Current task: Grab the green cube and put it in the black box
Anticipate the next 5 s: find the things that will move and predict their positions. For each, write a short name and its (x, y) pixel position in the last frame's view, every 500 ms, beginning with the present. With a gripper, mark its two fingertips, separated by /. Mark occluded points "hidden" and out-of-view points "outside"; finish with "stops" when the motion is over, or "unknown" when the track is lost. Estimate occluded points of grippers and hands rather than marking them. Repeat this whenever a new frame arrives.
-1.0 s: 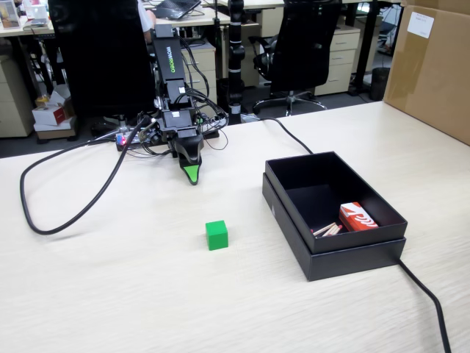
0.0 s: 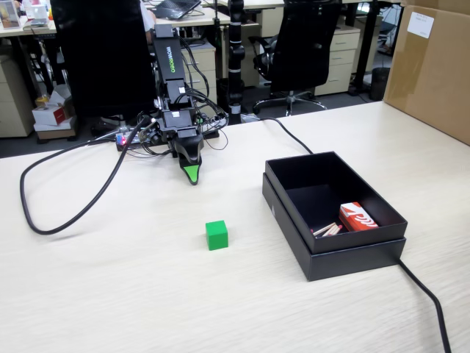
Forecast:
green cube: (217, 235) (217, 235) (217, 235) (217, 235) (217, 235) (217, 235) (217, 235) (217, 236) (233, 194) (253, 142) (293, 164)
black robot gripper: (194, 184)/(195, 182) (194, 184)/(195, 182) (194, 181)/(196, 178) (194, 165)/(196, 160) (199, 165)/(201, 167) (208, 213)/(210, 224) (214, 230)/(218, 244) (216, 234)/(218, 250) (230, 195)/(236, 208) (248, 146)/(258, 154) (288, 168)/(301, 174)

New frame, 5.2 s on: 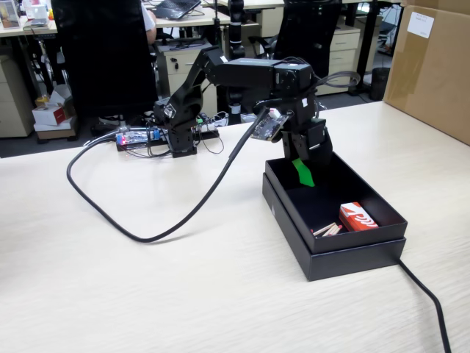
green cube: (310, 174) (309, 188) (307, 196) stops
black robot gripper: (304, 179)/(318, 184) (301, 189)/(321, 195) (297, 189)/(331, 196) (250, 173)/(270, 174) (202, 156)/(210, 151) (190, 168)/(194, 161) (189, 180)/(192, 171) stops

